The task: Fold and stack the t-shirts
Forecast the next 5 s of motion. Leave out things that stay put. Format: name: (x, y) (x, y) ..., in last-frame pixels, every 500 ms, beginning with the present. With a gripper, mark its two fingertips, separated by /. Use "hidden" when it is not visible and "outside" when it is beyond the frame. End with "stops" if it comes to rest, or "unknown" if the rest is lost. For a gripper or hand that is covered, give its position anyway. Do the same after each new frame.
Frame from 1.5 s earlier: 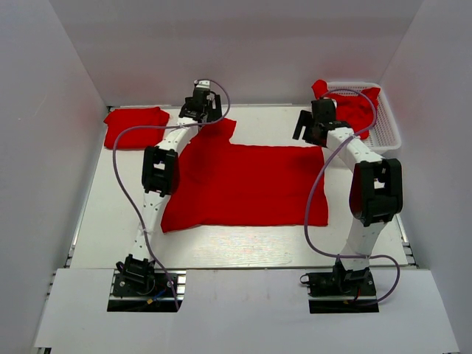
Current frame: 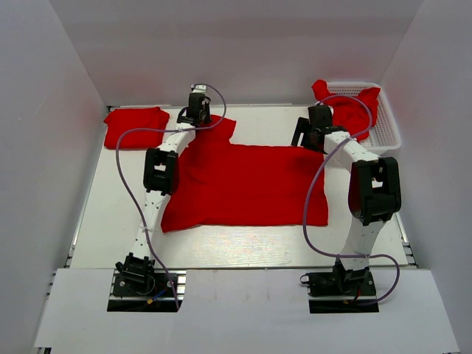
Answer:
red t-shirt: (237, 181) (237, 181) (237, 181) (237, 181) (237, 181) (237, 181) (237, 181) (237, 181) (238, 184) (239, 187) (240, 191)
robot's left gripper: (207, 117)/(207, 117) (204, 120)/(204, 120) (205, 122)/(205, 122) (206, 121)/(206, 121) (208, 118)/(208, 118) (208, 120)/(208, 120) (208, 119)/(208, 119) (208, 104)/(208, 104) (203, 120)/(203, 120) (193, 137)/(193, 137) (187, 162)/(187, 162)
robot's right gripper: (297, 144)/(317, 149) (299, 134)/(319, 142) (298, 138)/(314, 147) (299, 145)/(314, 154) (298, 145)/(313, 153) (300, 141)/(315, 150) (309, 147)/(310, 148) (310, 149)/(310, 149) (307, 148)/(307, 148) (312, 156)/(312, 156) (315, 162)/(315, 162)

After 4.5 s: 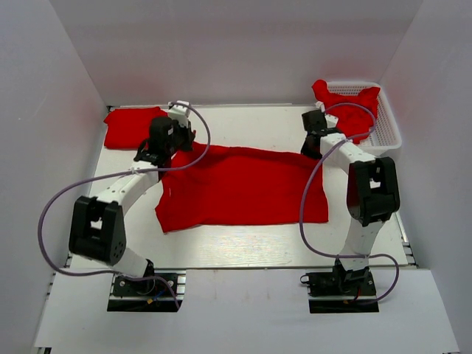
red t-shirt: (239, 187) (240, 191) (241, 195) (241, 197) (241, 198) (241, 200) (241, 200) (241, 200) (241, 200) (242, 199) (248, 188)
robot's left gripper: (194, 135)/(194, 135) (188, 161)/(188, 161) (183, 180)/(183, 180) (181, 196)/(181, 196) (181, 203)/(181, 203) (170, 225)/(188, 218) (168, 200)/(189, 192) (179, 196)/(199, 189) (168, 183)/(190, 176) (188, 185)/(209, 182) (194, 165)/(214, 161)
robot's right gripper: (312, 156)/(312, 156) (314, 162)/(314, 162) (318, 169)/(318, 169) (320, 182)/(320, 182) (320, 183)/(320, 183) (312, 192)/(334, 199) (309, 178)/(332, 183) (293, 177)/(314, 181) (291, 185)/(312, 189) (291, 182)/(312, 187) (291, 187)/(312, 192)

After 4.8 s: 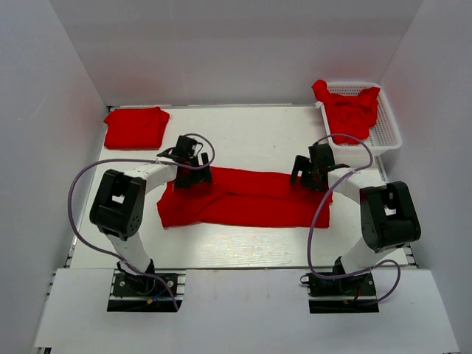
red t-shirt: (242, 198) (256, 175) (242, 177) (235, 177) (236, 182) stops
robot's left gripper: (188, 185)/(209, 181) (219, 130)/(237, 128) (252, 127)/(267, 125) (253, 126)/(268, 124) (241, 127)/(258, 125) (225, 98)/(246, 98) (182, 192)/(205, 189) (196, 237)/(215, 234) (198, 243)/(216, 242) (209, 243)/(209, 243) (209, 245)/(209, 245)
robot's right gripper: (292, 182)/(312, 188) (278, 202)/(298, 203) (226, 230)/(238, 219) (215, 237)/(226, 224) (234, 243)/(248, 229) (233, 217)/(250, 201) (254, 234)/(266, 213) (249, 259)/(256, 237) (251, 255)/(265, 237) (259, 247)/(260, 246) (258, 254)/(258, 254)

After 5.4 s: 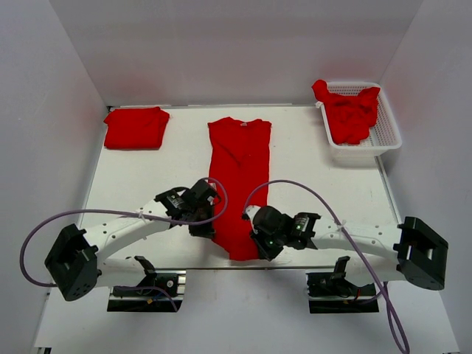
red t-shirt: (239, 187) (238, 175) (238, 168) (237, 164) stops
robot's left gripper: (213, 237)/(213, 237) (221, 205)/(221, 205) (217, 180)/(217, 180) (217, 167)/(217, 167) (220, 163)/(220, 163) (216, 159)/(223, 159) (201, 155)/(223, 154) (192, 193)/(213, 193) (197, 193)/(217, 195) (206, 196)/(214, 197) (210, 198)/(210, 198)
robot's right gripper: (260, 256)/(260, 256) (257, 219)/(257, 219) (257, 192)/(257, 192) (259, 179)/(259, 179) (259, 173)/(259, 173) (259, 170)/(263, 169) (257, 164)/(277, 159) (265, 203)/(284, 198) (259, 202)/(277, 197) (258, 201)/(268, 199) (261, 202)/(261, 202)

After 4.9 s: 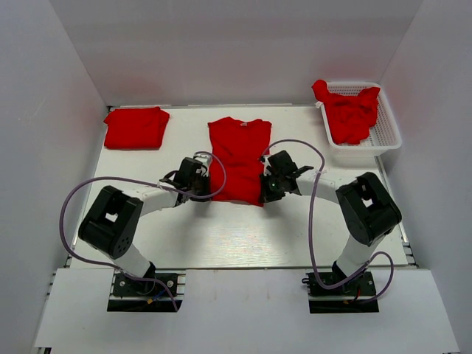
red t-shirt: (238, 161) (237, 177) (234, 170) (234, 167) (234, 162) (234, 157) (234, 157) (234, 157) (234, 154) stops
robot's left gripper: (211, 197)/(211, 197) (206, 208)/(206, 208) (205, 174)/(205, 174) (207, 152)/(207, 152) (208, 144)/(208, 144) (203, 139)/(218, 138) (201, 130)/(221, 129) (218, 132)/(233, 133) (222, 134)/(236, 134) (215, 122)/(233, 123) (198, 131)/(218, 133)
robot's right gripper: (260, 201)/(260, 201) (270, 214)/(270, 214) (266, 180)/(266, 180) (264, 155)/(264, 155) (262, 150)/(262, 150) (259, 143)/(262, 144) (255, 132)/(273, 132) (239, 138)/(254, 137) (242, 139)/(257, 141) (246, 133)/(260, 135) (257, 132)/(274, 131)

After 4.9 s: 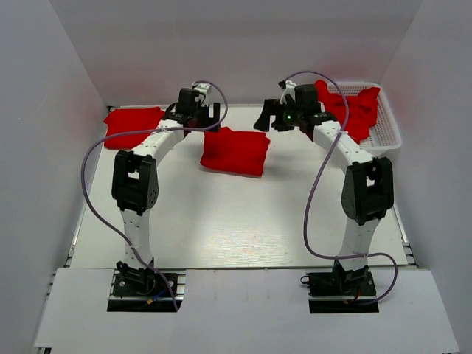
red t-shirt: (235, 153) (235, 153) (236, 152) (233, 150) (225, 144) (202, 128) (174, 122) (158, 117) (149, 115) (144, 117) (143, 121)
robot's left gripper: (198, 125)/(218, 127) (200, 146)/(218, 148) (209, 147)/(219, 148) (217, 147)/(217, 147) (209, 129)/(209, 129) (194, 108)/(194, 108) (166, 105)/(166, 105) (149, 100)/(149, 100) (139, 96)/(139, 96) (125, 97)/(125, 97) (122, 106)/(122, 106)
robot's right gripper: (255, 126)/(272, 125) (264, 147)/(283, 145) (269, 148)/(289, 147) (273, 153)/(294, 151) (279, 152)/(300, 151) (280, 153)/(302, 152) (280, 153)/(301, 152) (276, 154)/(297, 153) (274, 156)/(294, 155) stops

